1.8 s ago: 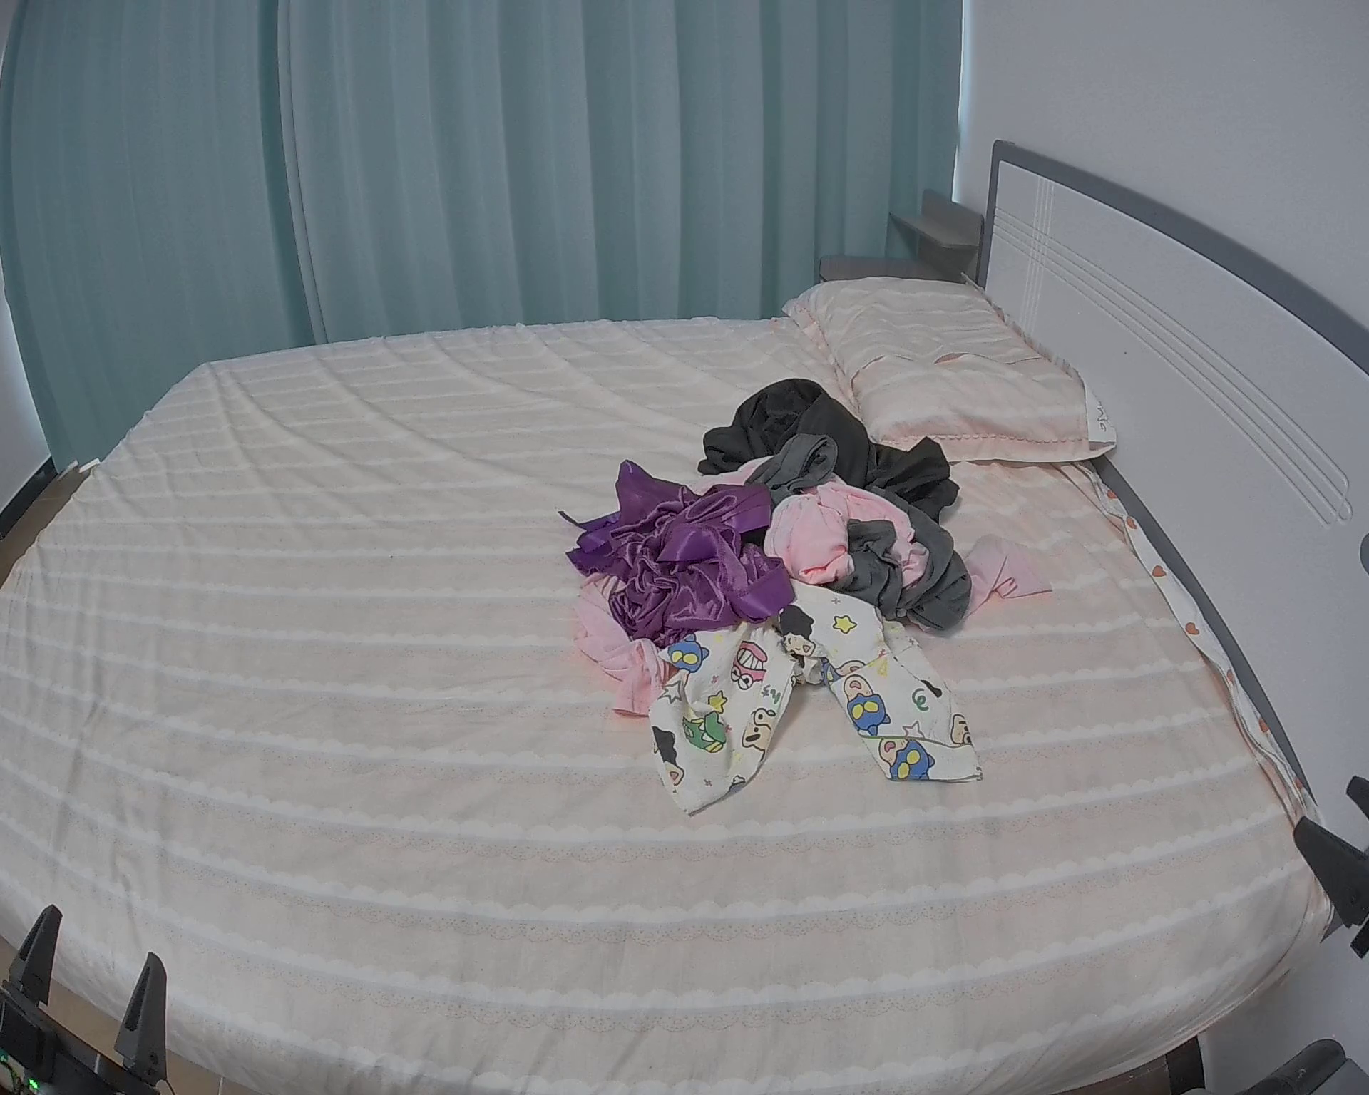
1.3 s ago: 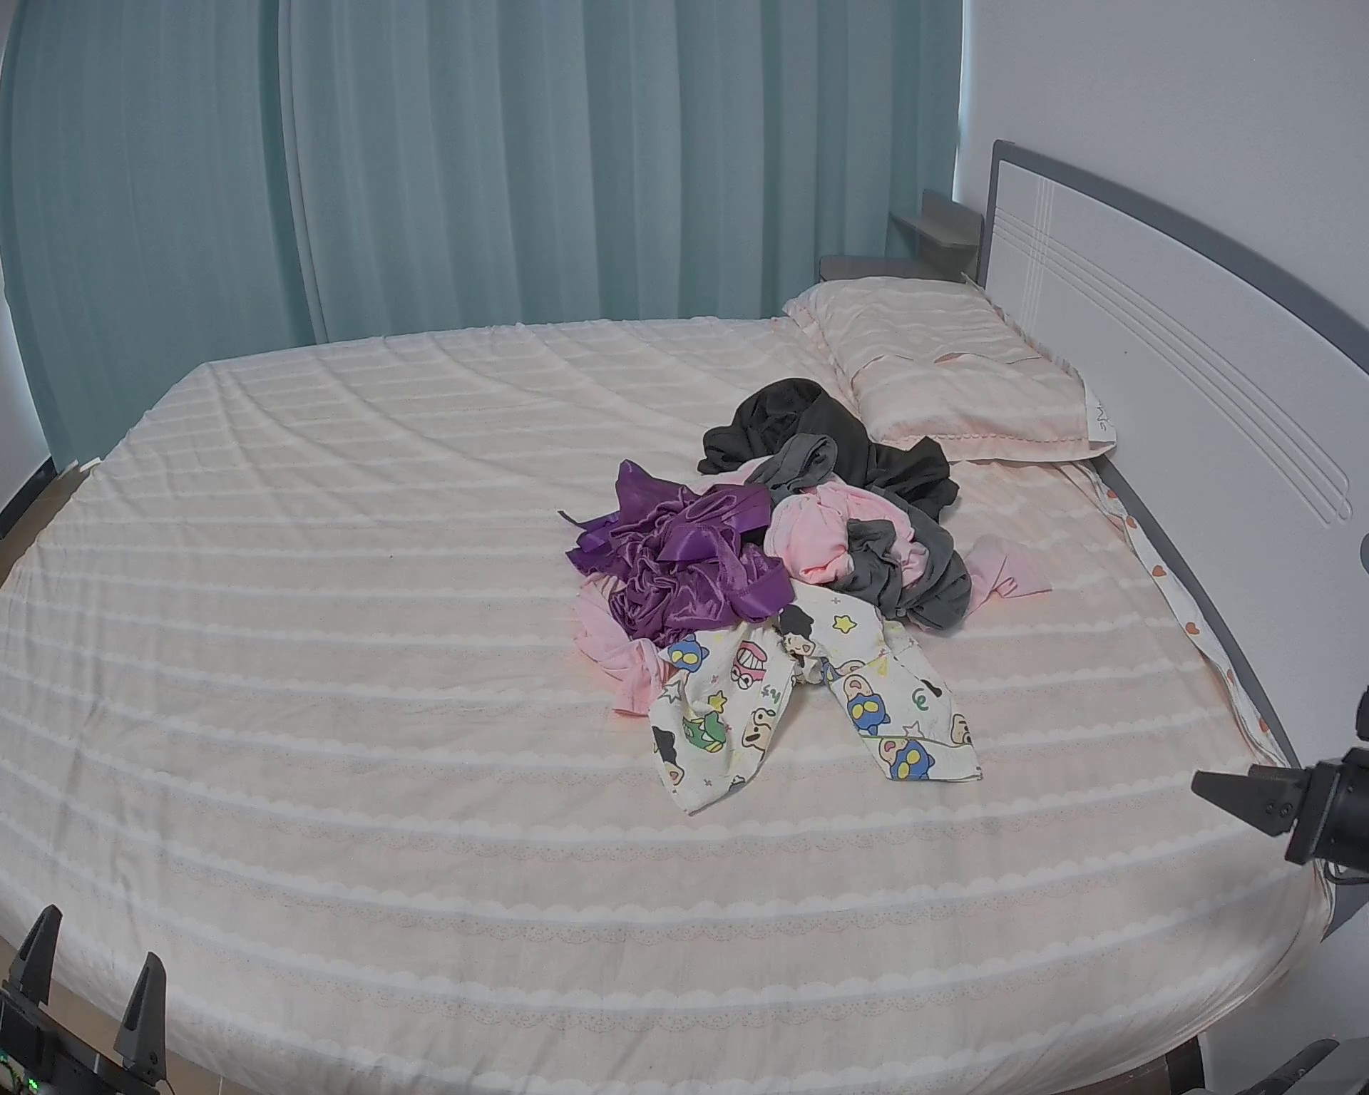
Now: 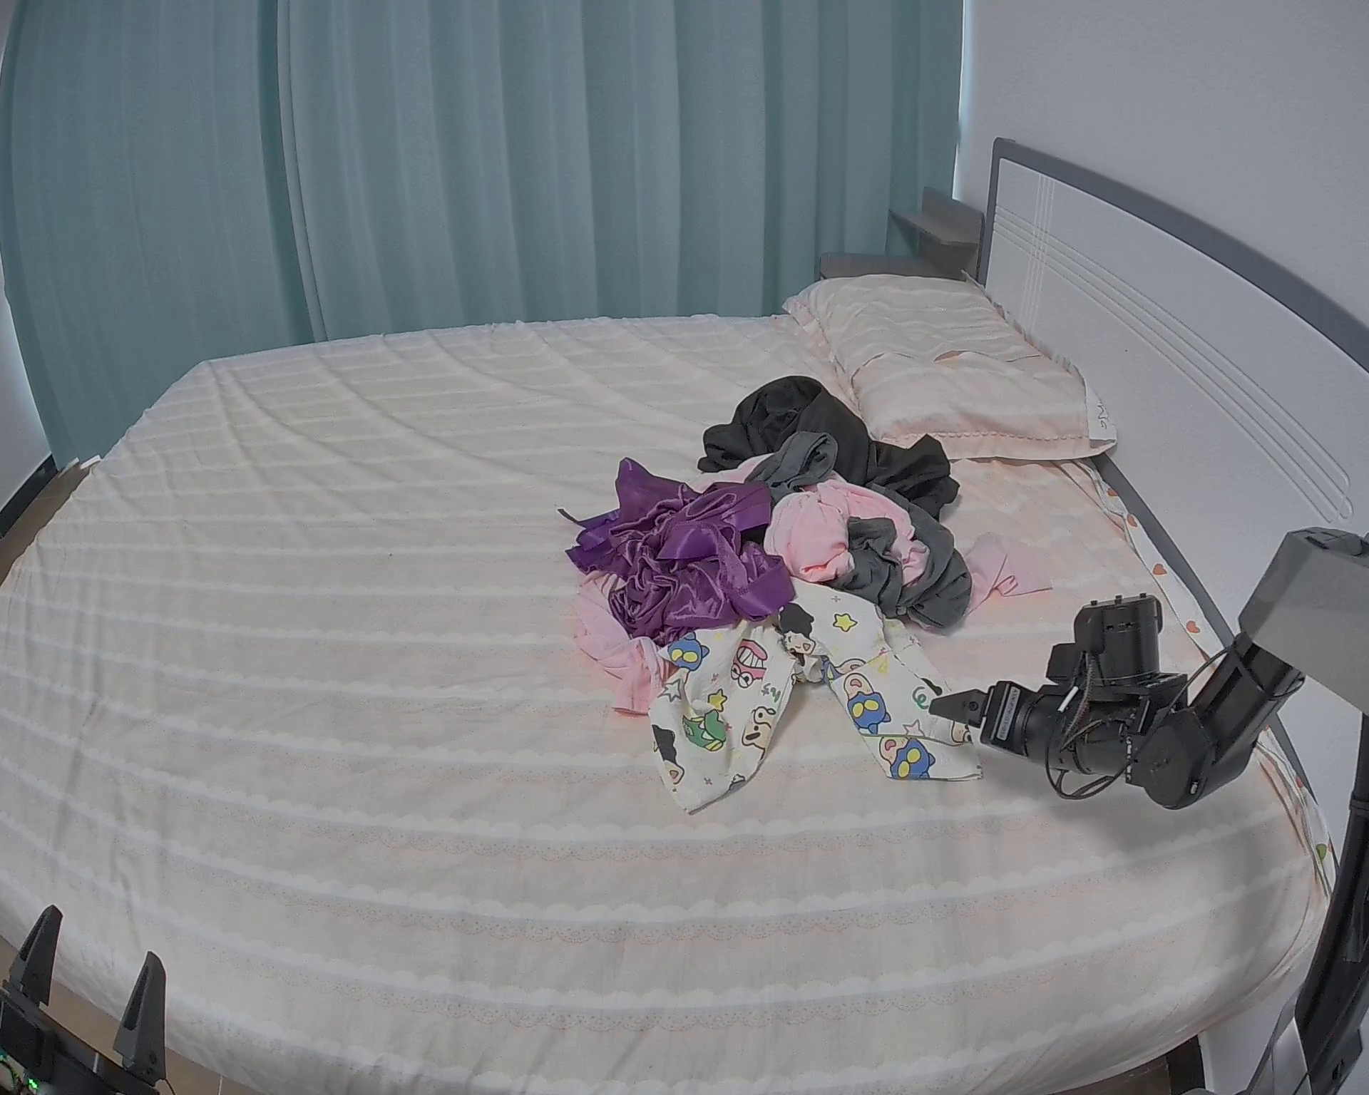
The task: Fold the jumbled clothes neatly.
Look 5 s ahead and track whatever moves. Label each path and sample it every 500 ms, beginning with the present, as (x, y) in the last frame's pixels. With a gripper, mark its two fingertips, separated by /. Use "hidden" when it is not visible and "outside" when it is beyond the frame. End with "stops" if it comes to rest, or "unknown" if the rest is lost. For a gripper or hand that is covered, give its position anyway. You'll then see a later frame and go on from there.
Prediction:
white cartoon-print pajama shirt: (800, 665) (800, 665) (798, 665) (789, 672) (796, 682) (809, 692) (821, 701) (837, 706) (853, 712) stops
robot's left gripper: (59, 910)/(152, 955) (59, 910)/(152, 955) (59, 910)/(152, 955) (57, 909)/(153, 956) outside/(26, 864) (124, 756)/(215, 852) (377, 700)/(497, 752) (601, 730)/(725, 759) (641, 733)/(760, 753) (657, 727)/(775, 745) (687, 713)/(811, 730)
robot's right gripper: (936, 705)/(1006, 734) (873, 718)/(947, 740) (879, 734)/(906, 739) (904, 728)/(909, 729) (933, 747)/(937, 748) (935, 758)/(940, 758) (959, 749)/(963, 748) (989, 732)/(992, 731) (997, 673)/(1000, 672) (972, 651)/(974, 650) (972, 612)/(974, 611)

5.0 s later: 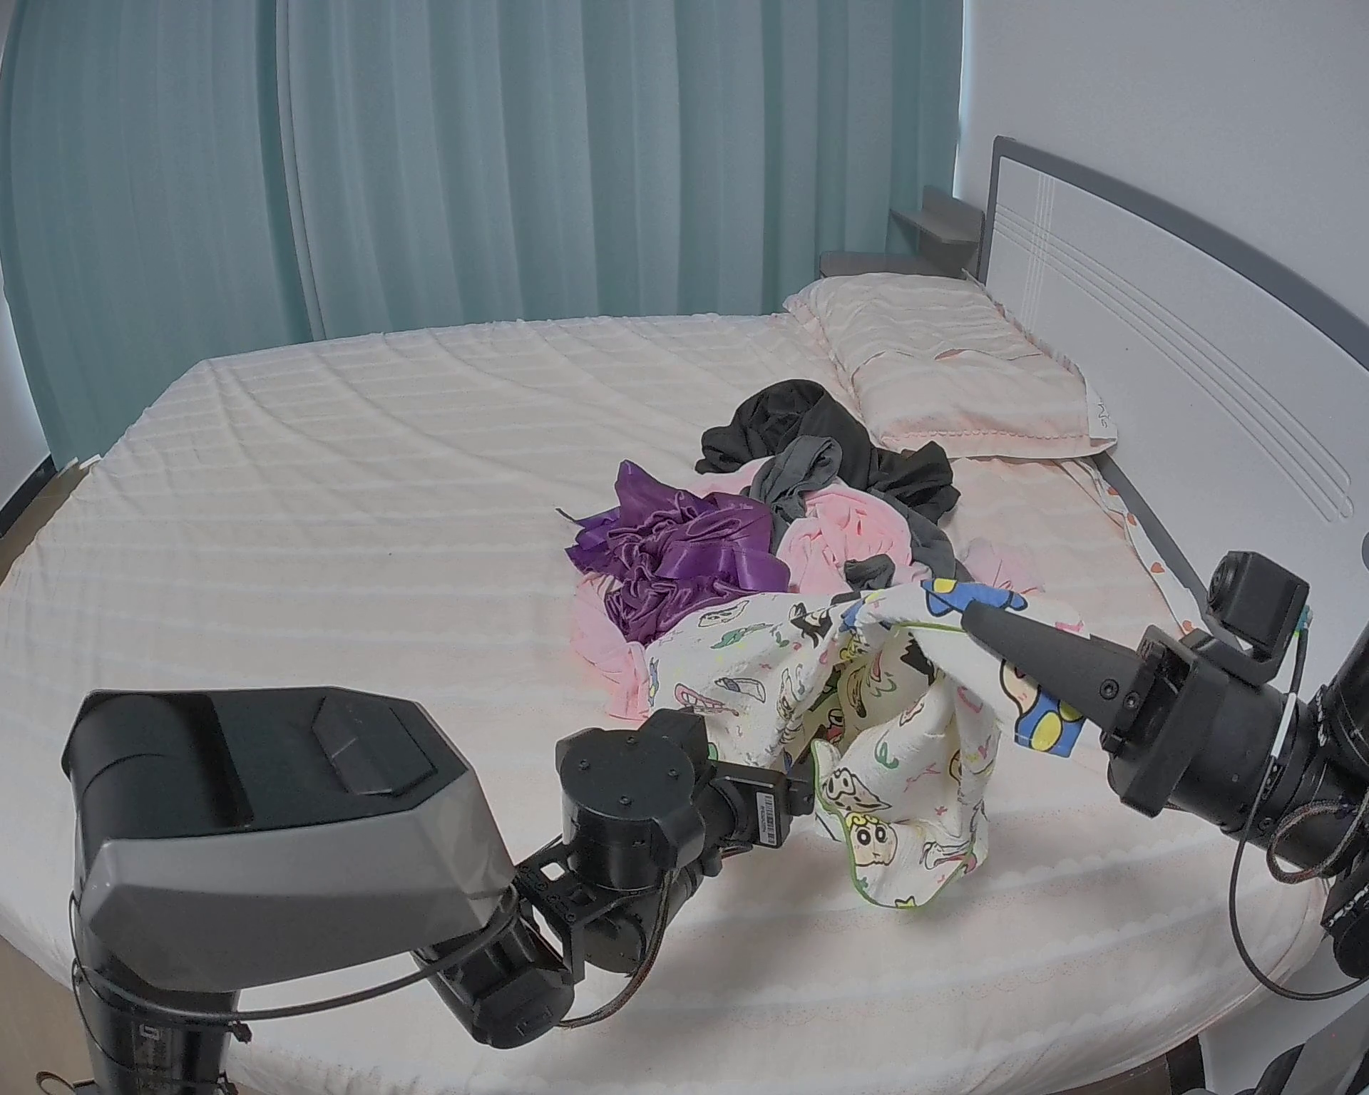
white cartoon-print pajama shirt: (860, 721) (873, 693) (891, 670) (899, 655) (867, 669) (836, 683) (807, 746) (804, 798) (800, 802) (798, 784) (798, 772)
robot's left gripper: (687, 713)/(811, 730) (667, 684)/(791, 685) (649, 716)/(765, 710) (671, 771)/(678, 771) (613, 747)/(618, 746) (487, 597)/(493, 596) (379, 619)/(385, 618) (401, 698)/(407, 697) (415, 719)/(420, 718) (409, 715)/(415, 715) (400, 706)/(406, 705)
robot's right gripper: (972, 612)/(974, 611) (996, 553)/(997, 552) (1010, 413)/(1010, 416) (1025, 432)/(1026, 434) (1028, 600)/(1031, 601) (1050, 594)/(1055, 596) (1053, 606)/(1058, 608) (1039, 671)/(1043, 673) (1036, 689)/(1041, 690) stops

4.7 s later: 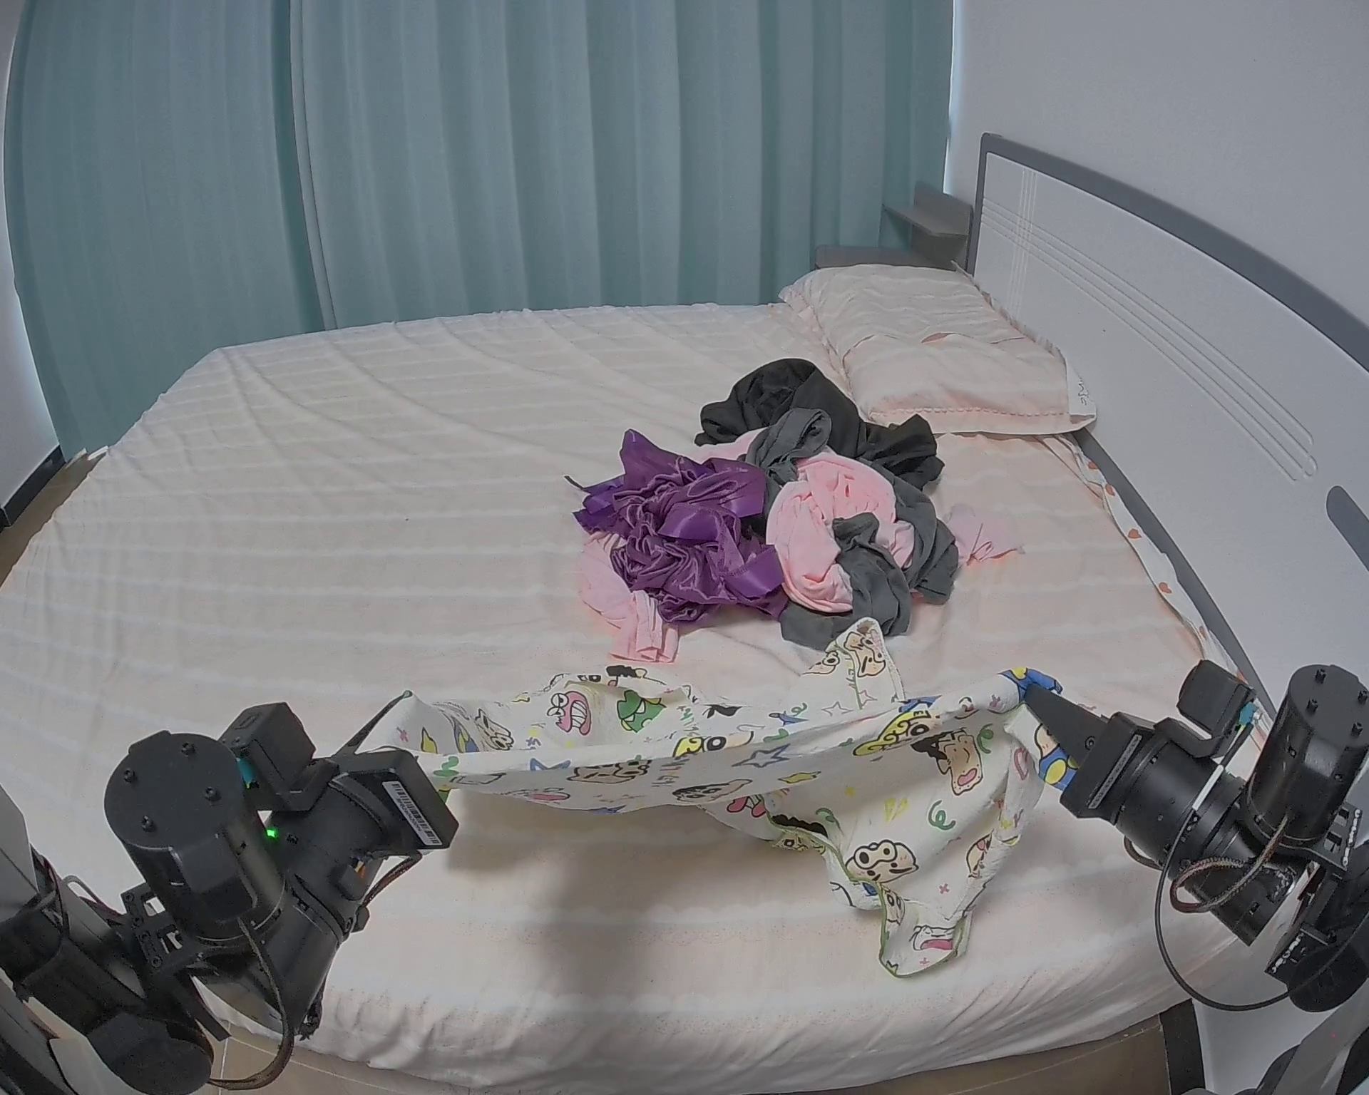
white cartoon-print pajama shirt: (798, 776) (798, 770) (811, 770) (813, 772) (815, 772) (817, 774) (817, 778) (817, 779) (797, 751) (755, 712) (735, 692)
robot's left gripper: (405, 707)/(411, 706) (393, 703)/(399, 702) (383, 689)/(388, 688) (381, 689)/(387, 688) (379, 685)/(384, 684) (381, 687)/(386, 686) (369, 679)/(375, 678) (370, 680)/(376, 679) (368, 676)/(373, 675) (314, 621)/(320, 620) (222, 488)/(227, 485)
robot's right gripper: (1035, 692)/(1039, 693) (1038, 684)/(1042, 686) (1046, 664)/(1051, 665) (1048, 658)/(1053, 659) (1053, 645)/(1057, 647) (1054, 643)/(1059, 646) (1056, 647)/(1060, 649) (1064, 650)/(1069, 653) (1073, 645)/(1078, 647) (1140, 575)/(1144, 576) (1243, 502)/(1243, 501)

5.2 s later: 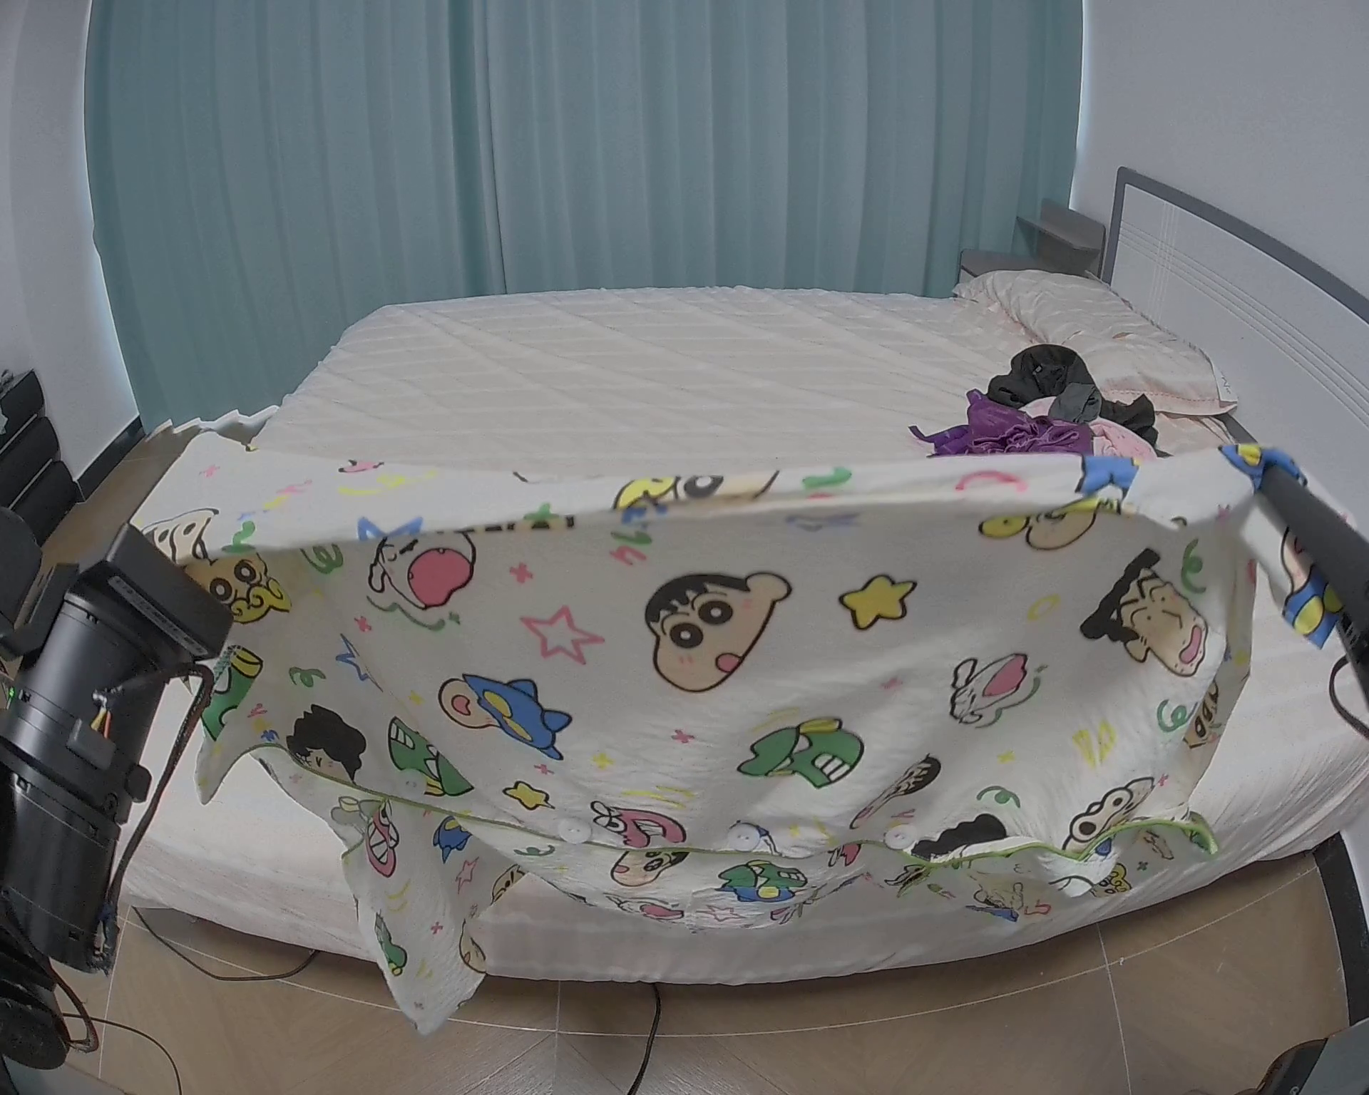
white cartoon-print pajama shirt: (729, 687) (770, 637) (752, 688) (747, 729) (740, 778) (736, 823) (727, 838) (721, 852) (717, 864) stops
robot's left gripper: (203, 447)/(208, 444) (254, 449)/(260, 446) (339, 534)/(345, 532) (367, 517)/(373, 515) (402, 553)/(407, 552) (421, 602)/(426, 601) (428, 619)/(432, 618) (390, 635)/(476, 607) (337, 638)/(423, 604) (307, 703)/(397, 664) (325, 770)/(414, 722)
robot's right gripper: (1271, 466)/(1270, 466) (1243, 339)/(1243, 342) (1121, 391)/(1124, 394) (1073, 412)/(1077, 414) (1030, 465)/(1035, 468) (1000, 522)/(1005, 524) (978, 558)/(982, 560) (916, 563)/(977, 611) (960, 584)/(1016, 641) (1002, 747)/(1063, 779) (1001, 823)/(1063, 834)

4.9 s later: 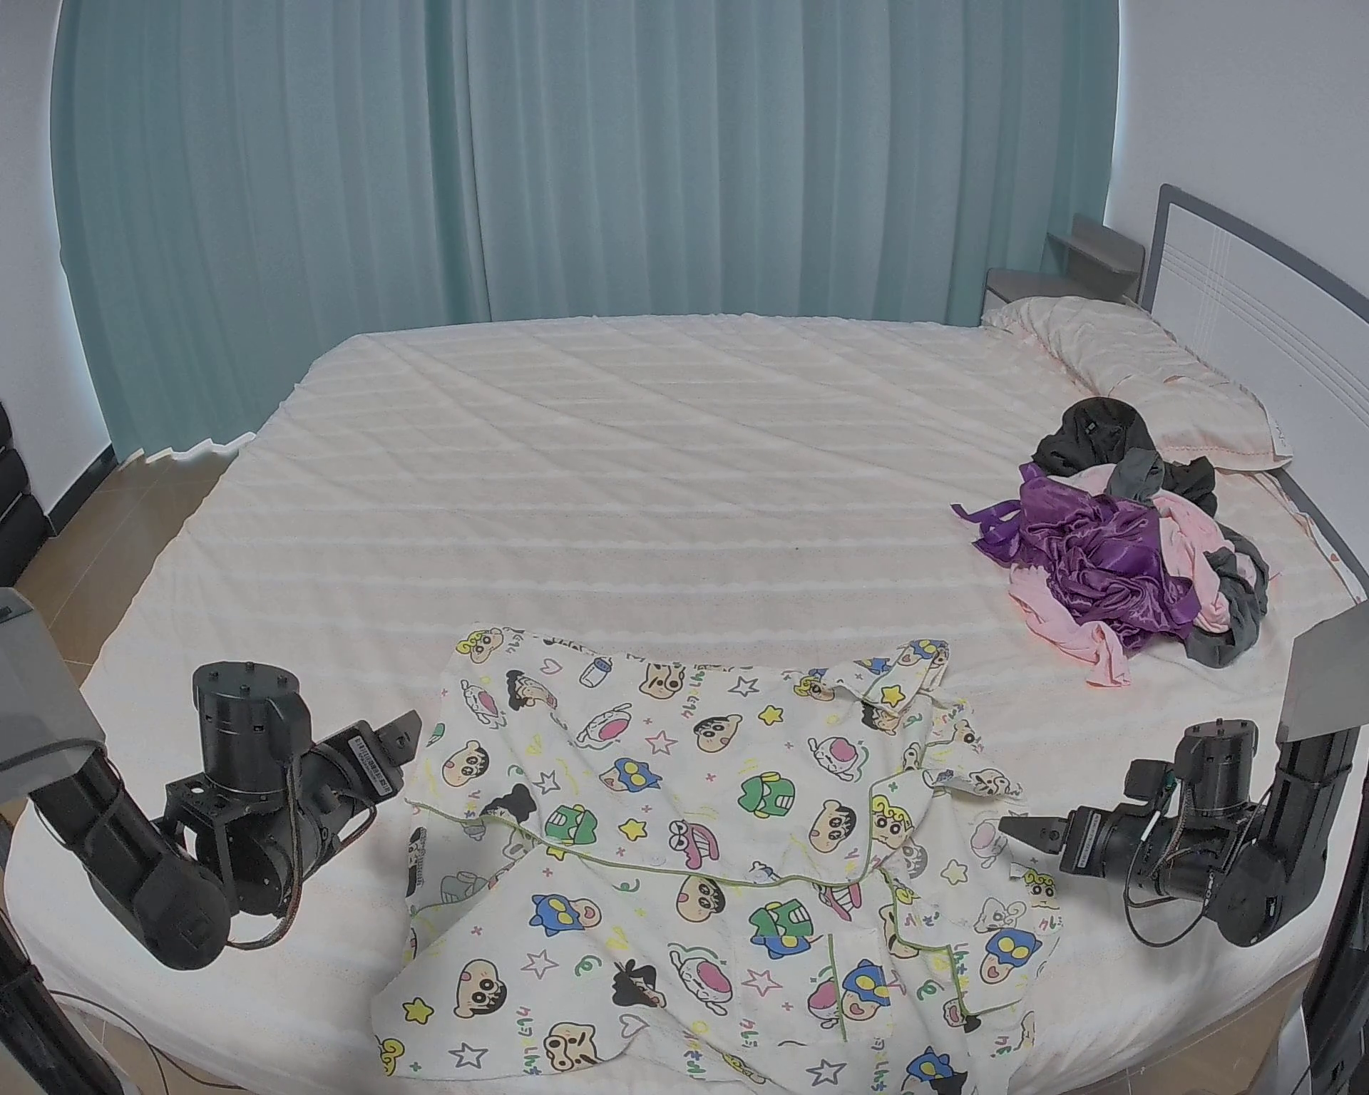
white cartoon-print pajama shirt: (717, 866) (717, 866) (725, 866) (753, 868) (753, 868) (753, 868) (753, 868) (753, 868) (753, 868) (753, 865) (753, 850)
robot's left gripper: (319, 763)/(410, 720) (332, 781)/(418, 729) (329, 800)/(416, 751) (329, 816)/(417, 769) (339, 836)/(428, 791) (393, 870)/(483, 843) (382, 931)/(474, 919) (388, 954)/(487, 948) (412, 965)/(416, 965) (380, 974)/(413, 973) (340, 957)/(440, 956)
robot's right gripper: (1004, 821)/(1067, 833) (1003, 852)/(1020, 855) (1070, 824)/(1072, 825) (1134, 804)/(1137, 805) (1120, 762)/(1167, 800) (1086, 739)/(1134, 777) (1072, 772)/(1123, 814) (1073, 776)/(1125, 819) (1073, 777)/(1124, 820) (1069, 778)/(1121, 819) (1055, 784)/(1109, 823)

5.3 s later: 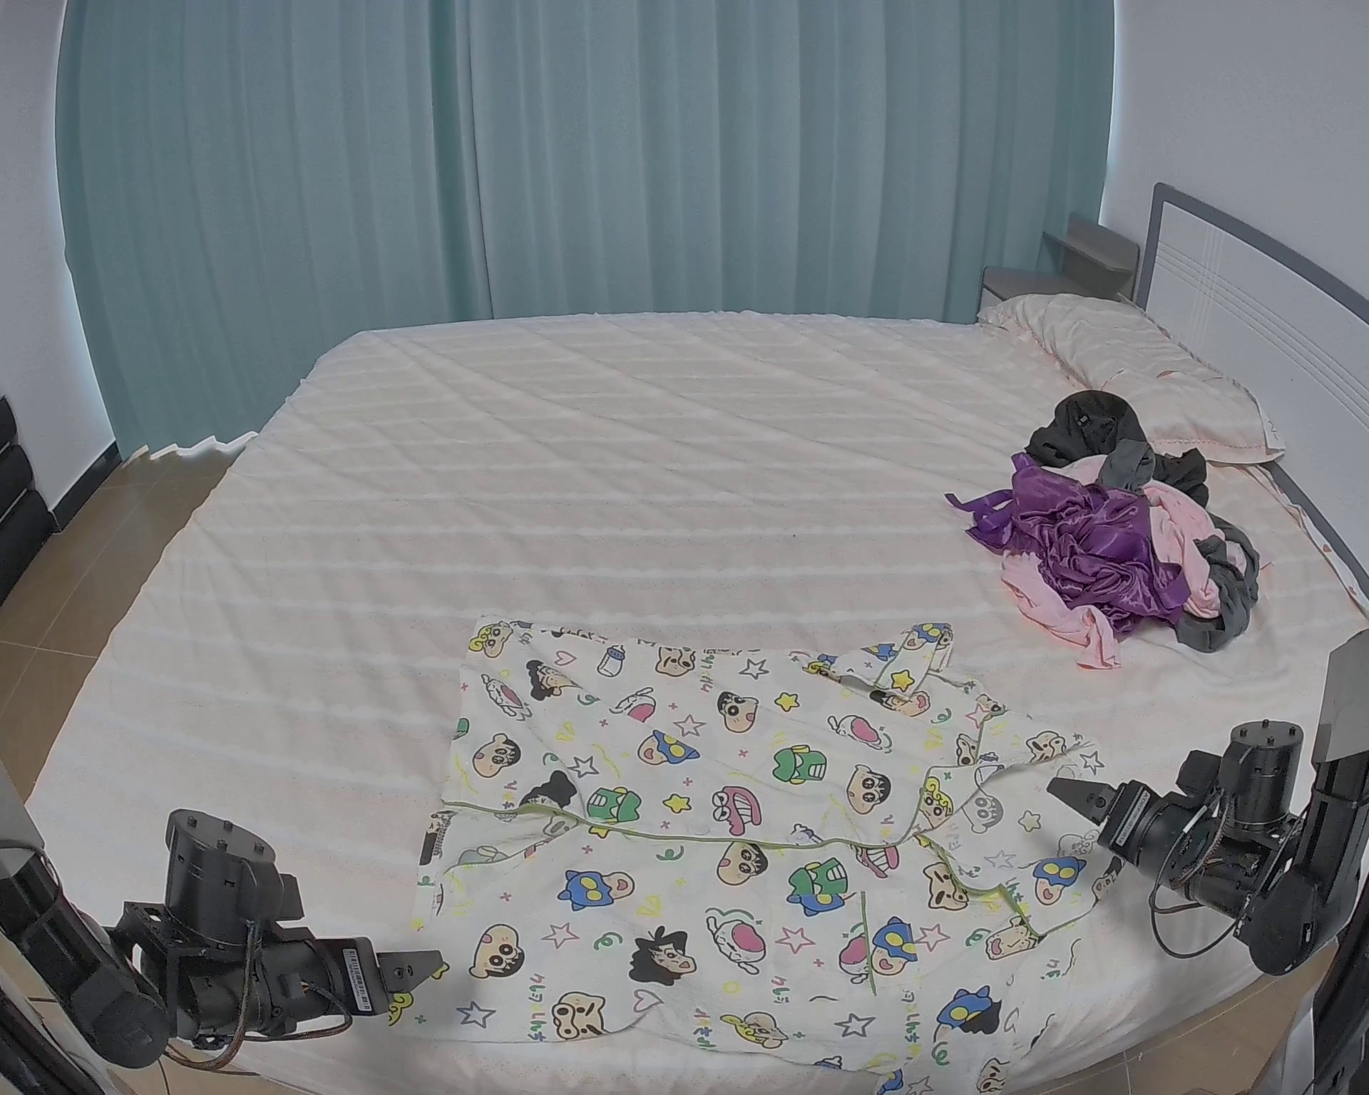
robot's left gripper: (336, 960)/(435, 959) (356, 959)/(448, 943) (390, 960)/(454, 946) (431, 944)/(435, 943) (506, 992)/(512, 992) (560, 1030)/(568, 1032) (505, 1024)/(626, 1061) (490, 1035)/(614, 1067) (449, 993)/(575, 1014) (421, 912)/(527, 883) (461, 932)/(548, 880)

